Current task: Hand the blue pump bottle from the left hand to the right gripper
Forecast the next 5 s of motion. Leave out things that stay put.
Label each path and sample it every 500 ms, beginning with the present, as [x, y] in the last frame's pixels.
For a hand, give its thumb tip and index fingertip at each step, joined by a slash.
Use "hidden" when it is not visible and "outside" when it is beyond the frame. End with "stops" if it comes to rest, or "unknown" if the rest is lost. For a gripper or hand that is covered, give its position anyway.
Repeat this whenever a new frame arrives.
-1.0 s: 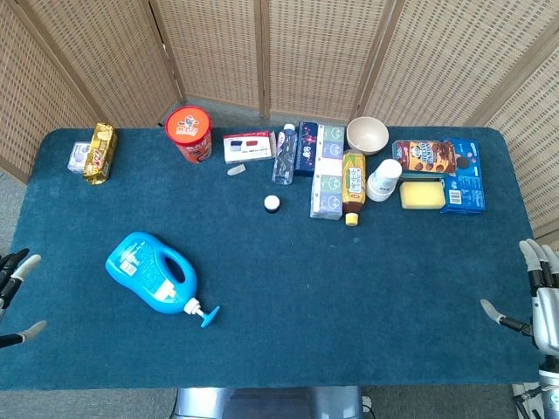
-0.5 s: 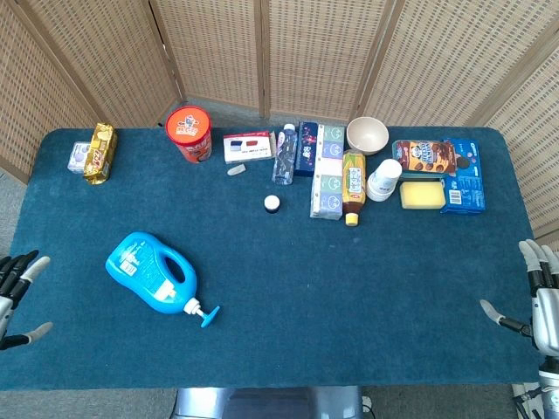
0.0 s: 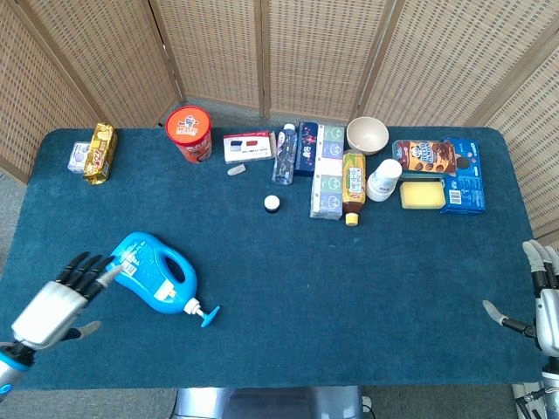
blue pump bottle: [155, 275] [155, 275] [155, 275] [154, 275] [150, 277] [146, 276] [147, 267] [192, 275] [254, 300] [295, 304] [316, 311]
left robot hand: [100, 324]/[121, 267] [155, 330]/[194, 290] [201, 321]/[229, 292] [209, 317]/[225, 300] [204, 316]/[213, 306] [192, 311]/[203, 296] [171, 299]/[187, 282] [203, 309]/[219, 282] [261, 330]/[279, 302] [303, 336]/[323, 308] [325, 344]/[345, 316]
right robot hand: [484, 301]/[524, 243] [487, 301]/[530, 243] [490, 300]/[534, 242] [491, 300]/[535, 241] [491, 301]/[535, 241] [485, 303]/[527, 243] [472, 304]/[509, 244] [441, 304]/[467, 236] [400, 297]/[409, 226] [378, 300]/[381, 228] [362, 299]/[364, 227]

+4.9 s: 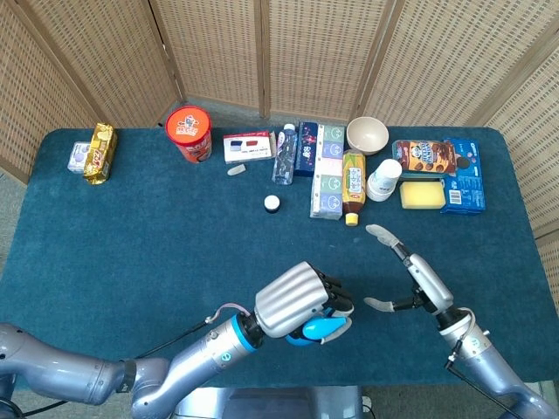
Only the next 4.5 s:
blue pump bottle: [314, 311] [327, 313] [336, 320] [341, 327] [343, 324] [346, 320] [363, 314] [379, 305] [392, 295] [403, 290]
left robot hand: [322, 342]/[341, 314] [338, 350]/[357, 322] [348, 359]/[368, 331] [352, 366]/[372, 337] [354, 366]/[374, 337] [351, 361]/[372, 331] [353, 348]/[387, 301] [344, 332]/[381, 264] [292, 303]/[323, 229] [248, 280]/[276, 205]
right robot hand: [364, 299]/[367, 227] [353, 299]/[355, 226] [347, 301]/[346, 227] [342, 303]/[336, 229] [346, 300]/[331, 265] [351, 297]/[337, 282] [366, 288]/[358, 273] [377, 281]/[376, 264] [392, 274]/[394, 256] [404, 269]/[406, 250]

